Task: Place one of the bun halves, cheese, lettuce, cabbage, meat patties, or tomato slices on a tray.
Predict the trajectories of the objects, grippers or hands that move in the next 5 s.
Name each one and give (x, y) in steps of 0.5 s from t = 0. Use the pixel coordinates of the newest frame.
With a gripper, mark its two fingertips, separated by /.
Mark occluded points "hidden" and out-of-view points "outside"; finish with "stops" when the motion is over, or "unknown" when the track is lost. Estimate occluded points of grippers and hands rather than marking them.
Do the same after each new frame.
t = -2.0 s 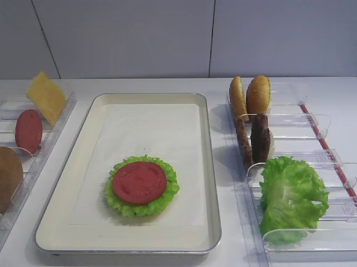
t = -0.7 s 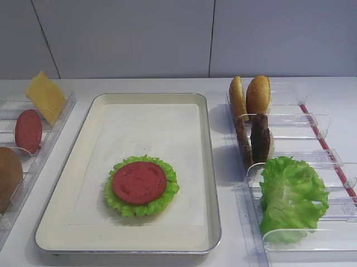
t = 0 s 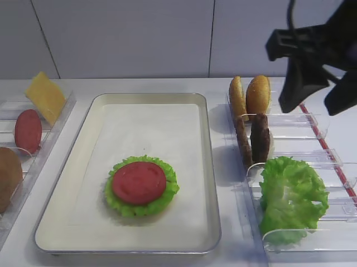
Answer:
brown meat patty: (244, 145) (244, 145) (244, 145) (244, 145) (244, 145) (246, 144) (244, 117) (225, 104) (163, 126) (132, 139) (129, 157)
robot's right gripper: (285, 103)/(320, 105) (236, 113)/(266, 114) (226, 119)/(253, 119) (225, 133)/(251, 132) (228, 139)/(249, 137) (240, 139)/(249, 138) (248, 118)/(256, 117) (222, 87)/(231, 87) (153, 121)/(161, 124) (139, 130)/(145, 135) (136, 151)/(142, 155)

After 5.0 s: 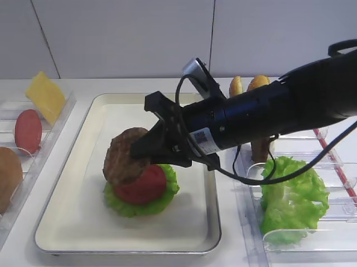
brown meat patty: (128, 156) (131, 168) (132, 170) (133, 172) (133, 174) (134, 174) (135, 174) (136, 175) (139, 177) stops
robot's right gripper: (135, 150)/(141, 154) (139, 161)/(143, 165) (140, 160)/(145, 164) (142, 169)/(146, 173) (143, 169)/(148, 174) (142, 168)/(150, 175) (143, 170)/(151, 178) (144, 171)/(153, 179) (152, 170)/(165, 178) (156, 163)/(171, 171) (170, 152)/(186, 157)

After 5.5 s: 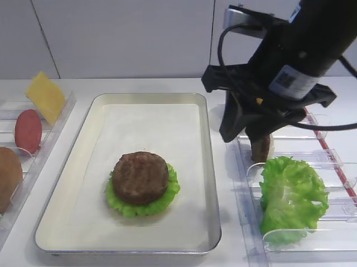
robot's right gripper: (227, 133)/(248, 135) (302, 87)/(327, 85) outside outside stops

